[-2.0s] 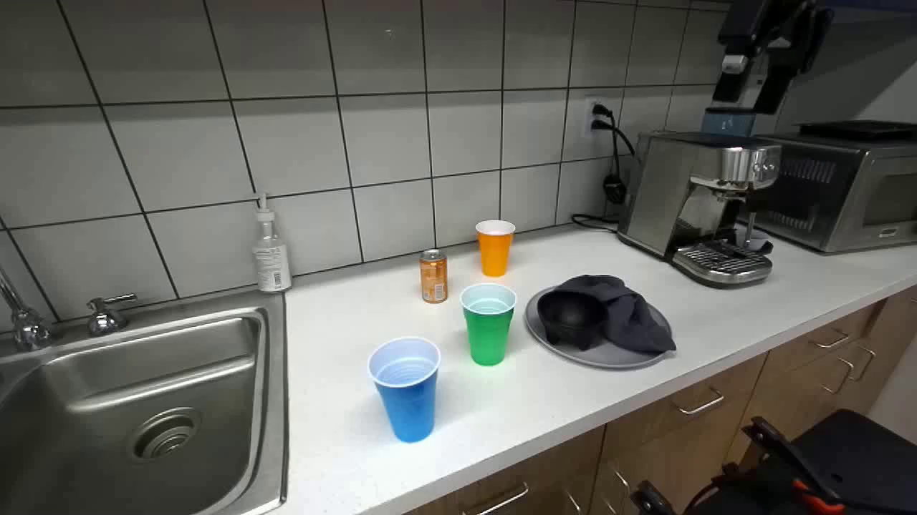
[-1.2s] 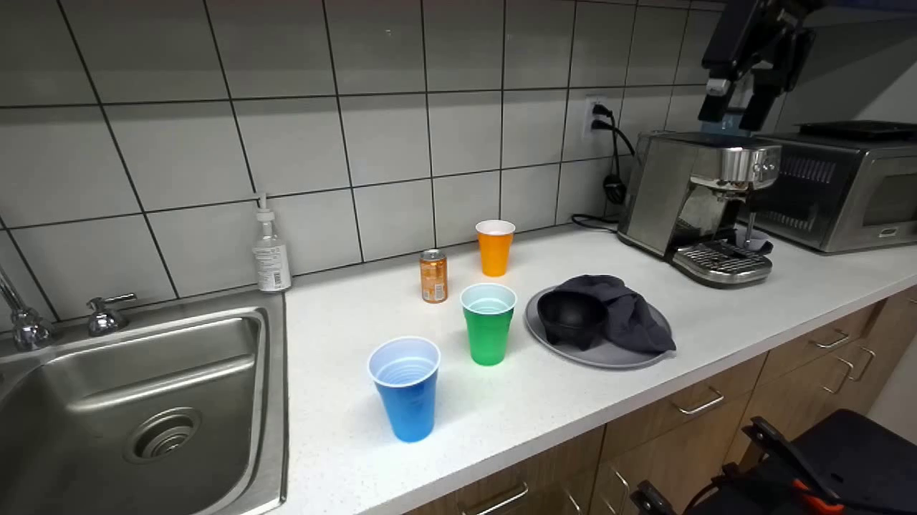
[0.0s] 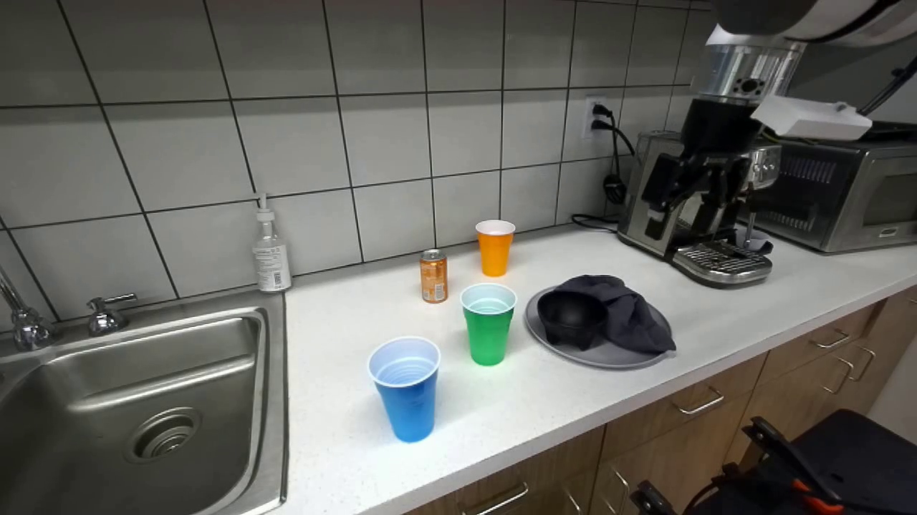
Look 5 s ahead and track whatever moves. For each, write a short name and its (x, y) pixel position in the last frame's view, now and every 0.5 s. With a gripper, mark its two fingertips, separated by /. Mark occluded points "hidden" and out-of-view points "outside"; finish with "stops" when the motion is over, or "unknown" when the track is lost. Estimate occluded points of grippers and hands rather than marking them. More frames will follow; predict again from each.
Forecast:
black bowl: (572, 318) (572, 318) (572, 318) (572, 318) (572, 318) (572, 318) (572, 318) (562, 319) (560, 310) (565, 297) (569, 283)
gripper: (696, 231)/(656, 238) (679, 259)/(636, 267) (663, 279)/(619, 287) (641, 290)/(599, 299) (622, 297)/(580, 306) (611, 303)/(571, 312) (604, 305)/(567, 314) (590, 312)/(576, 316) (589, 305)/(585, 306) (594, 296)/(590, 297) (601, 281)/(598, 281)

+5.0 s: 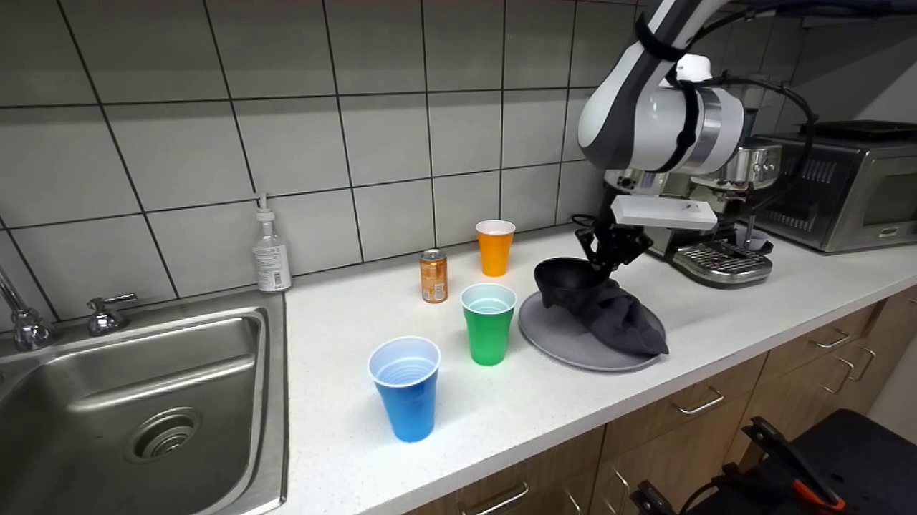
black bowl: (569, 283) (595, 279) (630, 280) (665, 277) (681, 277) (682, 280) (681, 292) stops
gripper: (601, 281)/(598, 281) (630, 279)/(626, 278) (665, 281)/(661, 281) (702, 279)/(698, 279) (719, 279)/(714, 278) (716, 280)/(712, 280) (716, 290)/(708, 290) (733, 280)/(697, 276) (746, 260)/(695, 253) (715, 273)/(664, 267) (674, 291)/(625, 288)

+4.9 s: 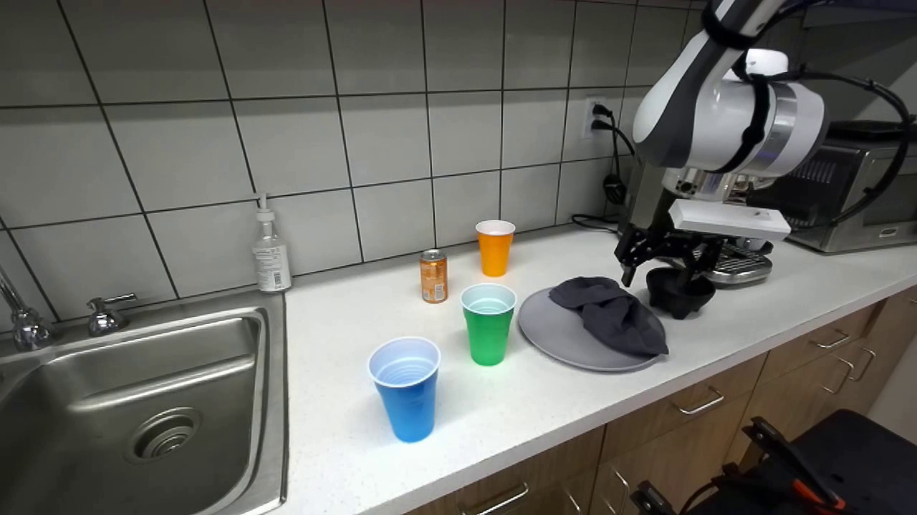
dark gray cloth: (612, 315) (612, 315) (612, 315) (612, 315) (612, 315) (612, 314) (611, 306) (608, 291) (603, 266) (598, 250) (597, 245)
gripper: (678, 289)/(629, 286) (660, 299)/(612, 298) (648, 300)/(602, 300) (633, 306)/(588, 307) (624, 314)/(590, 315) (610, 315)/(600, 315) (607, 302)/(601, 302) (607, 275)/(602, 275) (605, 236)/(600, 236) (599, 223)/(594, 223) (604, 221)/(600, 221)

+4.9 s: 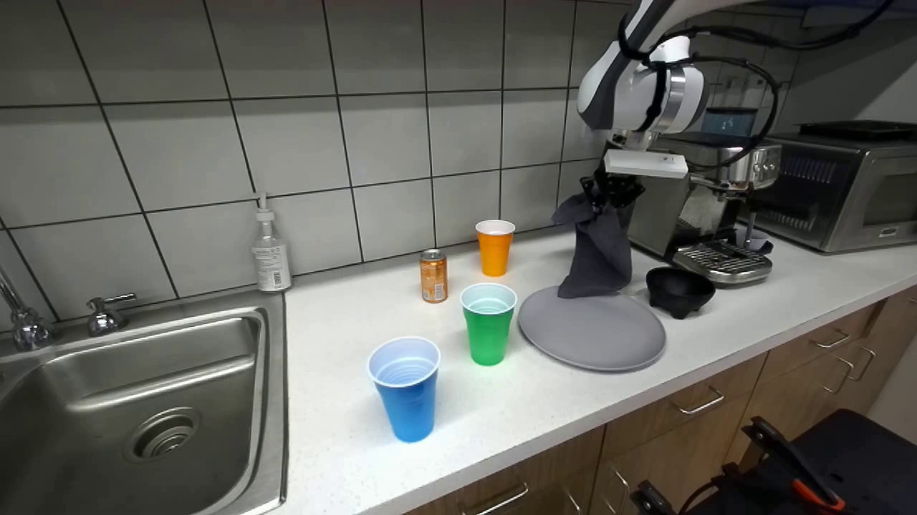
gripper: (603, 221)/(598, 221) (613, 218)/(608, 218) (614, 217)/(610, 217) (610, 227)/(606, 227) (607, 235)/(603, 235) (615, 230)/(591, 232) (619, 219)/(587, 222) (625, 222)/(592, 225) (626, 224)/(592, 227) (605, 221)/(573, 226) (581, 216)/(550, 223)

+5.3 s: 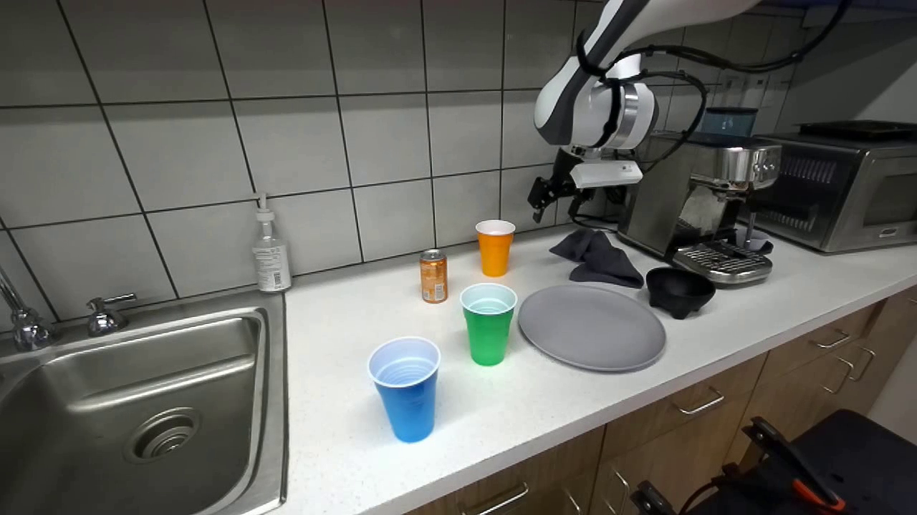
orange plastic cup: (494, 248) (494, 248) (494, 248) (494, 248) (494, 248) (494, 248) (494, 246) (493, 244) (497, 243) (502, 242) (518, 239)
gripper: (569, 215)/(538, 222) (550, 216)/(520, 222) (536, 219)/(506, 224) (527, 223)/(497, 228) (525, 226)/(495, 231) (519, 229)/(498, 233) (510, 233)/(505, 234) (507, 231)/(505, 232) (507, 231)/(506, 231) (513, 228)/(512, 228) (533, 224)/(532, 224)

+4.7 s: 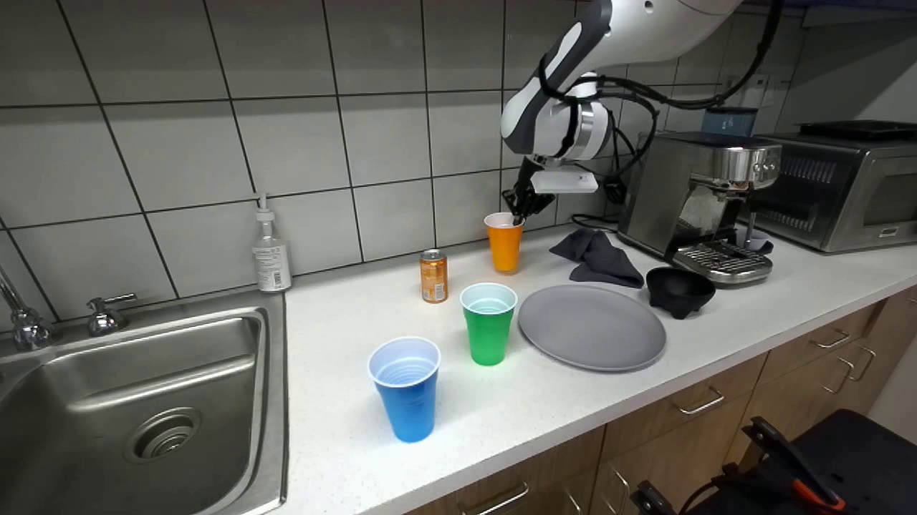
orange plastic cup: (504, 242) (525, 238) (542, 242) (561, 254) (578, 266) (589, 275) (593, 279) stops
gripper: (519, 227)/(517, 227) (540, 223)/(538, 223) (557, 226)/(556, 226) (574, 238)/(573, 239) (593, 249)/(592, 249) (603, 257)/(602, 257) (604, 260)/(601, 261) (613, 252)/(593, 257) (620, 228)/(591, 234) (613, 222)/(584, 228) (578, 236)/(548, 245)

